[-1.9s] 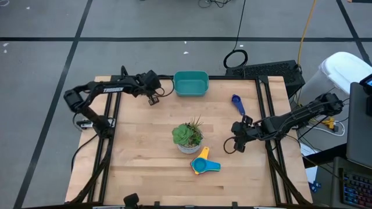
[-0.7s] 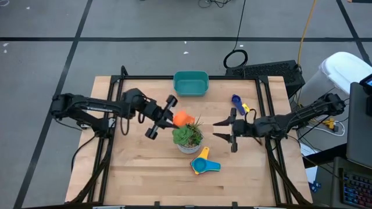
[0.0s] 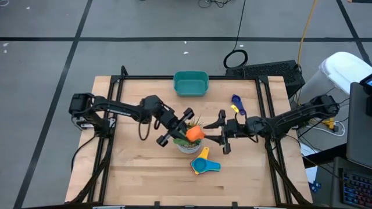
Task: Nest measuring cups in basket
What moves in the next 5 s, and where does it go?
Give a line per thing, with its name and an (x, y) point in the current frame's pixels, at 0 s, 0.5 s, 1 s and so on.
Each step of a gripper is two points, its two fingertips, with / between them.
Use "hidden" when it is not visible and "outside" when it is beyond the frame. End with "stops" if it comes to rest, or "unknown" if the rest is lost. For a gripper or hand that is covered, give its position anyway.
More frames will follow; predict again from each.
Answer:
orange measuring cup: (195, 134) (196, 133) (196, 133) (196, 133) (198, 134) (202, 136) (209, 140) (216, 144) (213, 151) (210, 158) (207, 165)
robot's left gripper: (191, 142)/(190, 143) (191, 142)/(191, 143) (192, 141)/(192, 141) (192, 141)/(191, 141) (195, 135)/(191, 141) (192, 120)/(187, 127) (190, 113)/(185, 121) (190, 121)/(185, 128) (191, 126)/(186, 134) (191, 130)/(186, 138) (191, 131)/(187, 139)
robot's right gripper: (204, 135)/(204, 127) (204, 134)/(203, 126) (204, 134)/(203, 127) (202, 130)/(202, 130) (202, 128)/(202, 128) (210, 129)/(210, 129) (232, 120)/(232, 120) (228, 138)/(229, 138) (223, 151)/(223, 151) (221, 155)/(221, 155) (218, 157)/(218, 157)

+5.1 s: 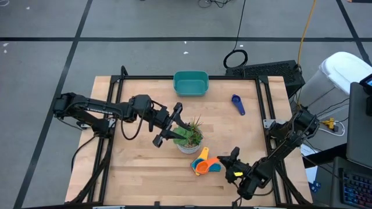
robot's left gripper: (191, 132)/(186, 139) (190, 133)/(186, 141) (190, 133)/(186, 141) (190, 134)/(186, 141) (190, 135)/(186, 142) (191, 136)/(186, 143) (187, 135)/(185, 143) (177, 127)/(177, 135) (171, 114)/(171, 122) (173, 106)/(172, 114) (173, 106)/(172, 113)
robot's right gripper: (218, 157)/(218, 157) (218, 156)/(218, 156) (219, 158)/(219, 158) (218, 161)/(219, 157) (222, 160)/(222, 155) (238, 130)/(241, 125) (230, 121)/(233, 115) (226, 110)/(229, 105) (229, 106)/(232, 102) (231, 102)/(234, 98) (232, 105)/(236, 101)

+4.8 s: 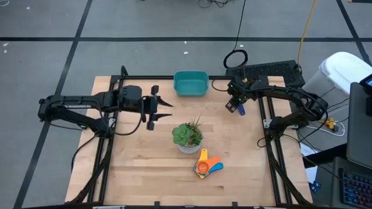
dark blue measuring cup: (238, 104) hidden hidden hidden hidden hidden (206, 170) (207, 169) (206, 169) stops
robot's left gripper: (173, 106)/(172, 114) (174, 106)/(173, 113) (174, 106)/(173, 113) (173, 97)/(173, 105) (174, 100)/(174, 107) (174, 108)/(175, 116) (172, 111)/(174, 119) stops
robot's right gripper: (231, 103)/(235, 99) (233, 107)/(236, 104) (231, 111)/(231, 111) (219, 133)/(219, 133) (210, 166)/(210, 166) (205, 173)/(205, 173) (206, 174)/(205, 173) (205, 176)/(202, 170) (204, 174)/(201, 168) (205, 174)/(202, 168) (209, 189)/(206, 182)

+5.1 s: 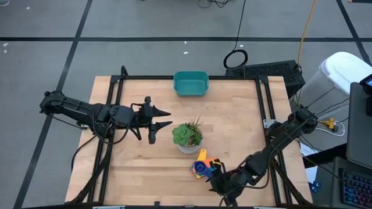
robot's left gripper: (172, 114)/(173, 121) (171, 115)/(172, 123) (169, 123)/(170, 131) (168, 122)/(169, 130) (170, 134)/(170, 142) (173, 150)/(173, 158) (178, 158)/(179, 165) (180, 155)/(182, 161) (183, 151)/(185, 157) (184, 151)/(185, 156) (185, 158)/(185, 158)
robot's right gripper: (209, 190)/(206, 182) (206, 192)/(205, 185) (210, 183)/(209, 178) (215, 171)/(215, 168) (220, 164)/(220, 160) (226, 155)/(226, 152) (222, 149)/(223, 146) (220, 153)/(221, 150) (219, 157)/(219, 156) stops

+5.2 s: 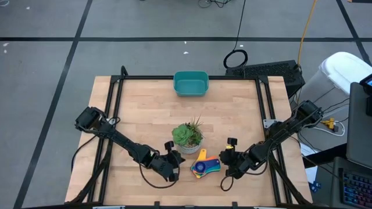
robot's left gripper: (185, 160)/(185, 160) (187, 165)/(187, 165) (187, 166)/(187, 166) (187, 166)/(187, 166) (187, 166)/(187, 166) (187, 166)/(187, 166) (187, 166)/(187, 166) (187, 166)/(187, 166) (187, 166)/(187, 166) (187, 170)/(187, 170) (187, 172)/(187, 172)
robot's right gripper: (219, 155)/(219, 155) (217, 150)/(217, 150) (212, 151)/(212, 151) (214, 161)/(214, 161) (212, 169)/(212, 169) (211, 162)/(211, 162) (214, 169)/(214, 169) (213, 176)/(213, 176) (209, 160)/(209, 160) (208, 153)/(208, 153) (207, 150)/(207, 150)

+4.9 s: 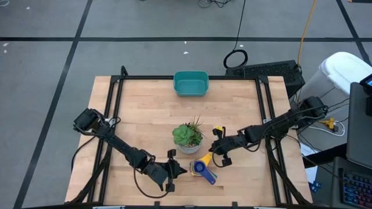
yellow measuring cup: (201, 164) (201, 164) (202, 165) (203, 165) (205, 169) stops
robot's left gripper: (187, 172)/(187, 172) (187, 172)/(187, 172) (187, 172)/(187, 172) (187, 172)/(187, 172) (187, 172)/(187, 172) (187, 174)/(187, 174) (187, 173)/(187, 175) (187, 173)/(187, 175) (188, 174)/(188, 176) (182, 176)/(182, 177) (183, 178)/(183, 180)
robot's right gripper: (208, 150)/(208, 150) (207, 149)/(207, 149) (206, 150)/(206, 150) (206, 155)/(206, 155) (210, 165)/(210, 165) (209, 163)/(209, 163) (209, 163)/(209, 163) (211, 165)/(211, 165) (213, 165)/(213, 165) (216, 168)/(216, 168) (217, 170)/(217, 170)

